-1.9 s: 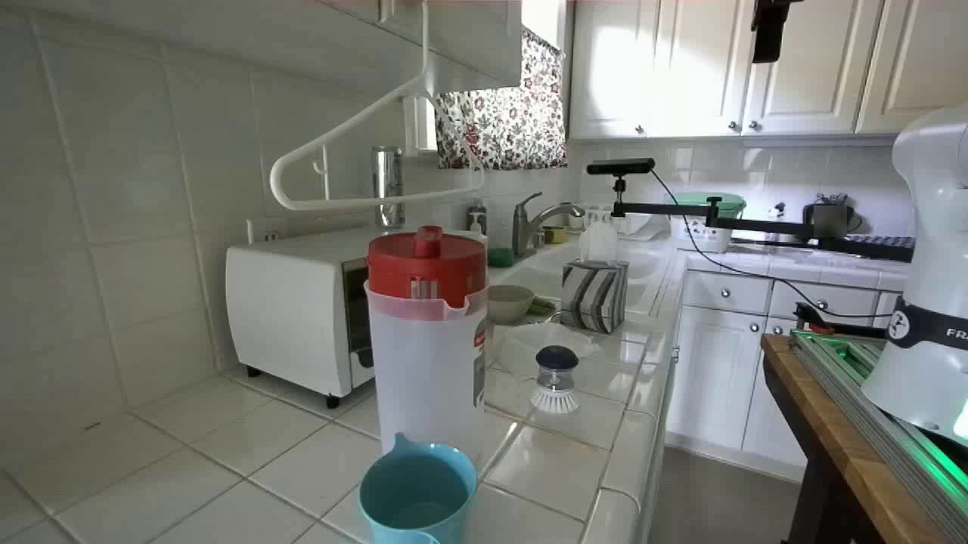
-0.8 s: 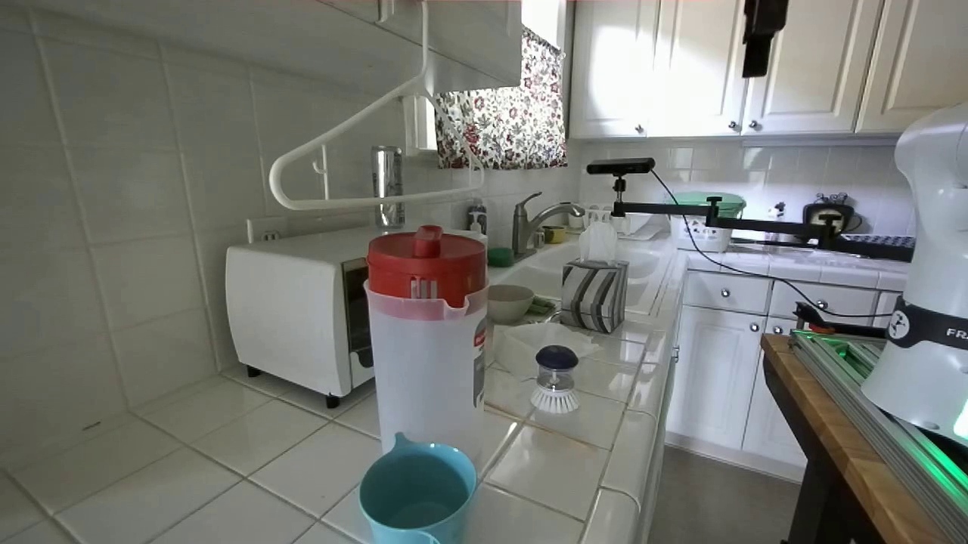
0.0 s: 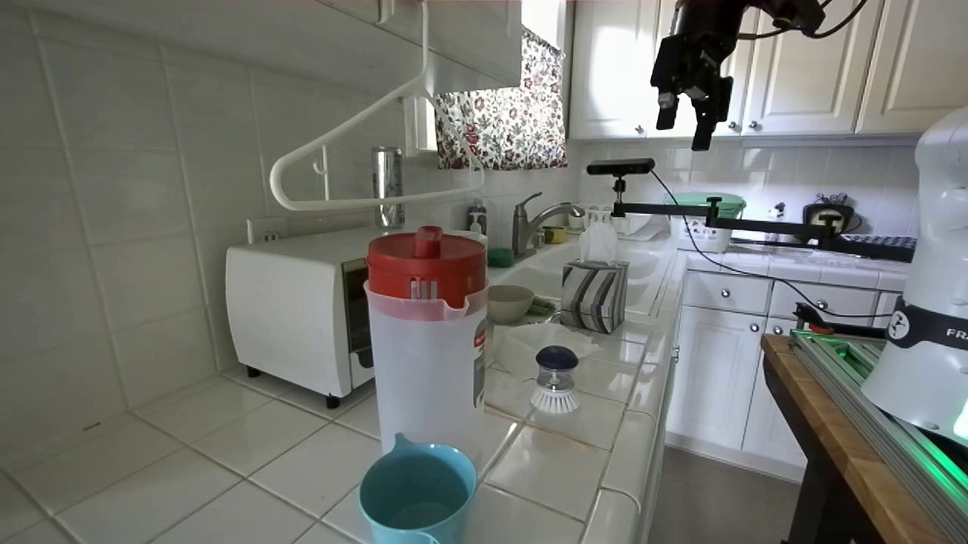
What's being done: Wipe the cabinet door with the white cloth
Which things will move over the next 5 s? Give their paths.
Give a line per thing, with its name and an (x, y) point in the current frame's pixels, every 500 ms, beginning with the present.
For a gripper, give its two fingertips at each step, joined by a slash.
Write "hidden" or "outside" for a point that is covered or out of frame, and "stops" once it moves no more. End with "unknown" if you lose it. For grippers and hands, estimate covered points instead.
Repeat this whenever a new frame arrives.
gripper: (697, 150)/(665, 132) (695, 163)/(662, 149) (646, 207)/(610, 194) (609, 239)/(570, 215) (608, 239)/(569, 216) (604, 268)/(569, 254) (593, 262)/(561, 248) (595, 272)/(566, 262) (604, 310)/(579, 315) (574, 301)/(549, 307) (566, 304)/(540, 310)

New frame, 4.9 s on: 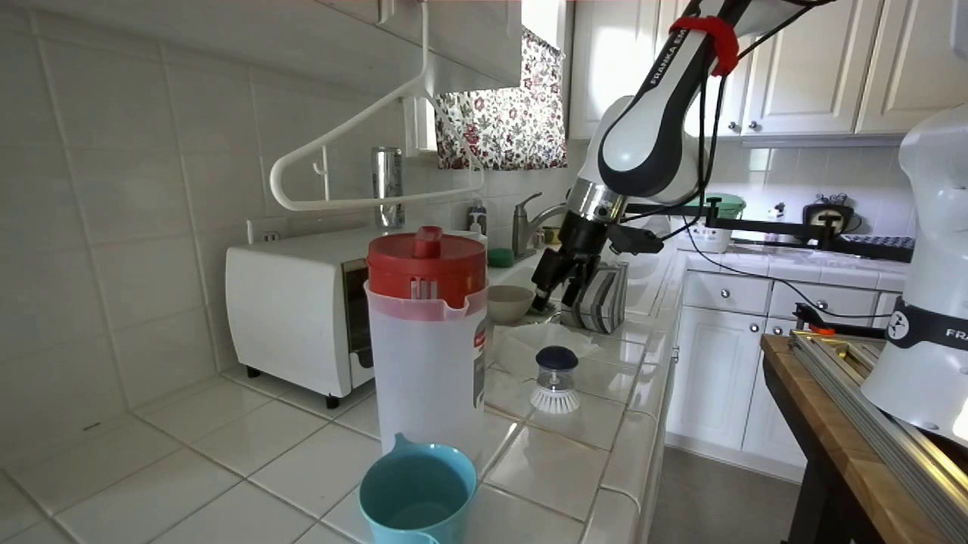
gripper: (565, 304)/(539, 309) (566, 311)/(541, 318) (552, 314)/(525, 321) (552, 324)/(525, 332) (546, 329)/(528, 335) (540, 339)/(537, 340) (528, 323)/(520, 326) (525, 315)/(501, 319) (534, 326)/(509, 331) (540, 330)/(517, 338) (534, 330)/(516, 339)

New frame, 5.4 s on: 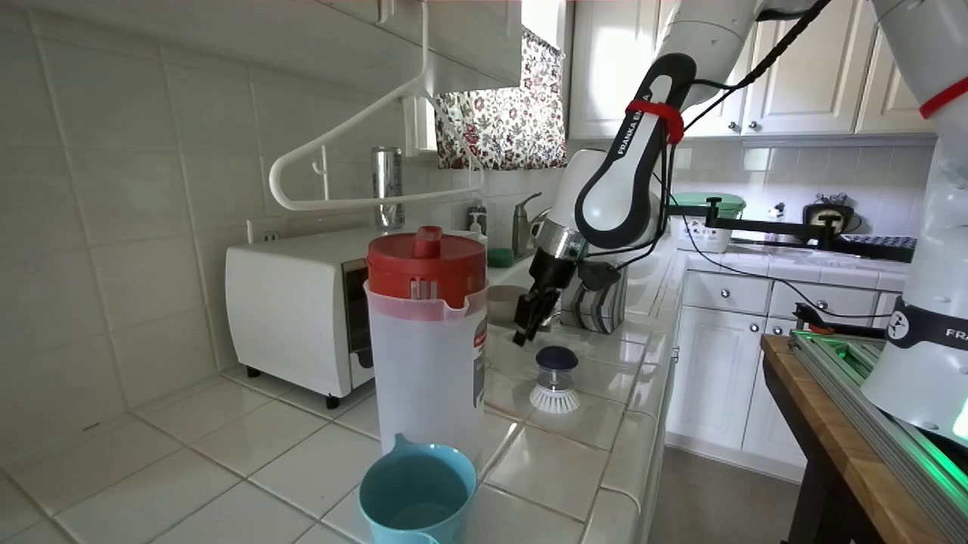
white cloth: (538, 348) (538, 348) (520, 338) (504, 325) (498, 305) (524, 270) (545, 241) (541, 219) (534, 199) (527, 178) (517, 145)
gripper: (528, 338)/(519, 344) (523, 341)/(523, 342) (512, 328)/(512, 328) (497, 294)/(497, 294) (489, 266)/(489, 266) (518, 229)/(518, 229) (538, 200)/(538, 200) (529, 161)/(529, 161) (529, 151)/(529, 151) (526, 131)/(526, 131) (521, 94)/(521, 94)

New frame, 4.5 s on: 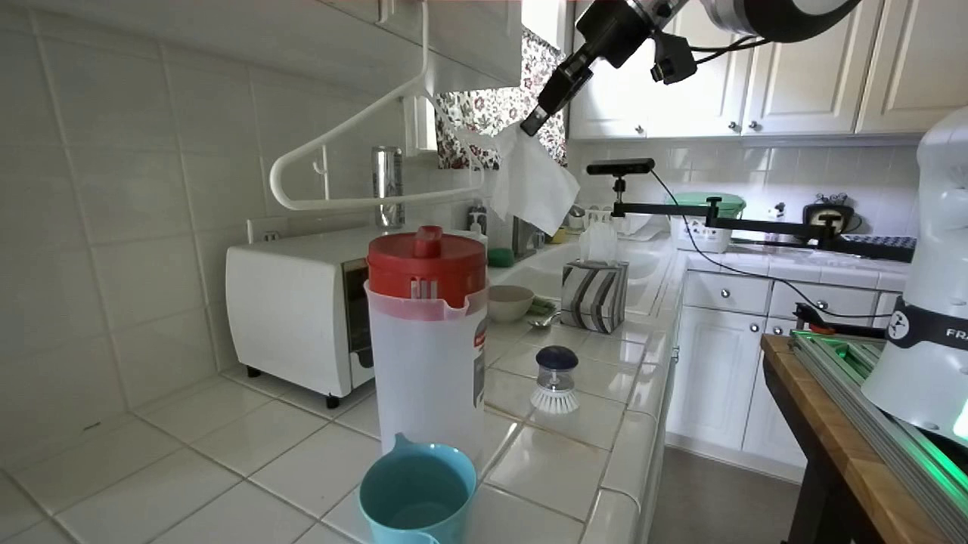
white cloth: (526, 177) (517, 143) (507, 109) (502, 78) (502, 65) (504, 64) (502, 54) (499, 43) (495, 30) (494, 15) (498, 6)
gripper: (526, 129)/(526, 129) (521, 92)/(521, 92) (513, 58)/(513, 58) (510, 21)/(510, 21) (511, 8)/(510, 8) (505, 9)/(504, 9) (496, 14)/(496, 14) outside outside outside outside

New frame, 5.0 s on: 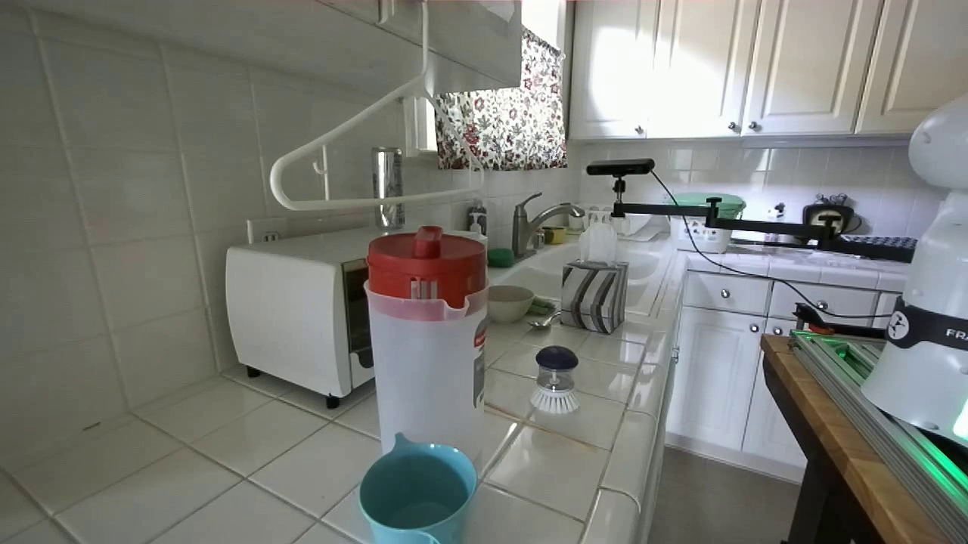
white cloth: (498, 6) (495, 12) (492, 18) (489, 23) (484, 24) hidden hidden hidden (502, 3) (497, 4) (489, 5)

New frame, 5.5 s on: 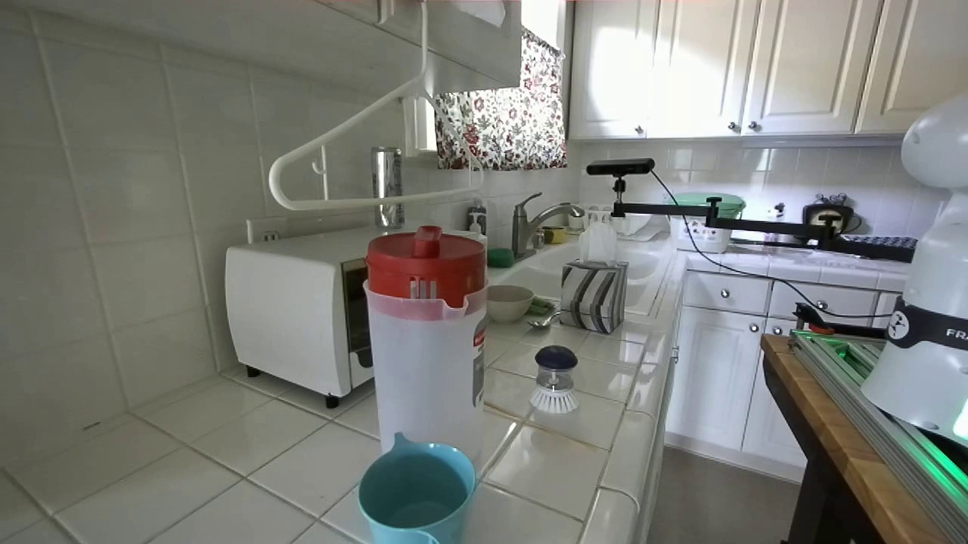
white cloth: (482, 6) hidden hidden hidden (505, 14) (505, 48) (505, 83) (514, 94) (534, 127) (563, 157) (584, 183)
gripper: outside outside outside outside outside outside (504, 37)/(504, 37) (511, 48)/(511, 48) (532, 81)/(532, 81) (551, 114)/(551, 114) (566, 139)/(566, 139)

